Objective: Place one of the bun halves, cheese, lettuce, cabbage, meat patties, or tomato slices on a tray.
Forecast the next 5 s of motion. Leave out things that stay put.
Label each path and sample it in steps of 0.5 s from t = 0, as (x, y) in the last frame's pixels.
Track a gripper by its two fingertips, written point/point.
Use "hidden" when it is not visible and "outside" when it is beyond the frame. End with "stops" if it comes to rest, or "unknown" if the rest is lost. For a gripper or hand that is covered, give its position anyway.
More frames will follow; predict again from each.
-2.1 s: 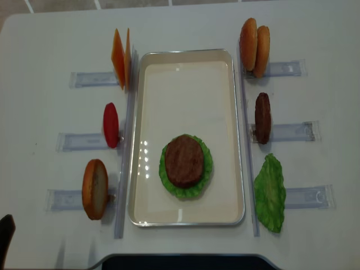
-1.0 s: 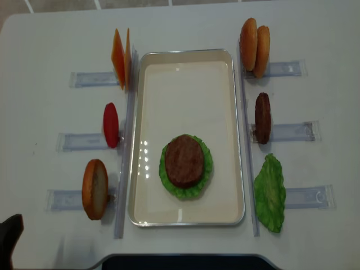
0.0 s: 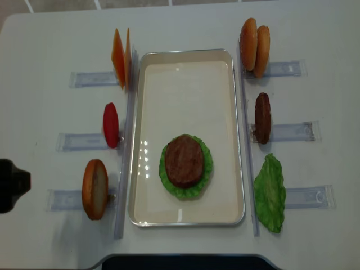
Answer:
black robot gripper: (0, 179)/(30, 175) (2, 140)/(38, 136) (11, 86)/(47, 82) (29, 41)/(59, 38) (46, 22)/(73, 20) (53, 18)/(78, 16) (54, 15)/(79, 13) (70, 17)/(94, 12) (97, 29)/(120, 26) (112, 42)/(136, 38) (118, 47)/(140, 43)

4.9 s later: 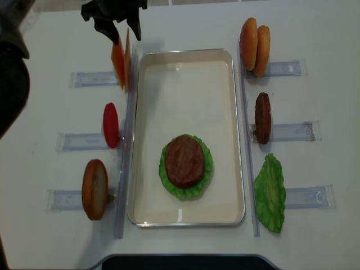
orange cheese slice: (128, 60) (128, 60) (128, 60) (128, 60) (128, 60) (127, 60) (127, 52) (122, 29) (118, 23) (111, 62) (117, 86)
black robot gripper: (117, 44)/(139, 40) (120, 53)/(142, 50) (121, 54)/(139, 52) (123, 55)/(137, 54) (125, 56)/(134, 56) (126, 56)/(132, 56) (124, 43)/(130, 44) (118, 19)/(123, 21) (113, 15)/(118, 16) (106, 57)/(111, 58) (112, 82)/(117, 82)

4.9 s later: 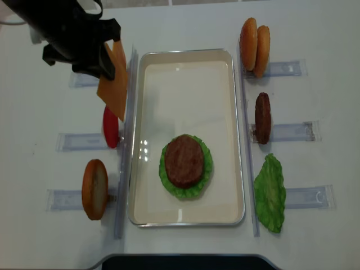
orange cheese slice: (112, 82) (143, 106) (170, 124) (181, 138) (188, 147) (188, 149) (184, 154) (182, 157) stops
black robot gripper: (107, 78)/(112, 79) (137, 103)/(142, 102) (163, 121)/(167, 120) (175, 135)/(179, 134) (182, 144)/(187, 143) (180, 145)/(187, 145) (171, 149)/(184, 147) (155, 144)/(175, 143) (132, 122)/(154, 125) (123, 100)/(146, 104) (96, 88)/(120, 91)

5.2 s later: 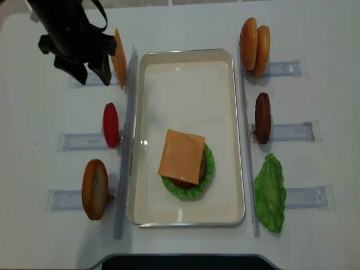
black robot gripper: (84, 84)/(108, 86) (51, 82)/(75, 79) (38, 83)/(62, 79) (31, 85)/(55, 81) (17, 108)/(38, 103) (0, 136)/(19, 132) (0, 173)/(18, 169) (0, 210)/(17, 206) (0, 221)/(16, 217) (0, 219)/(17, 215) (0, 218)/(19, 214)

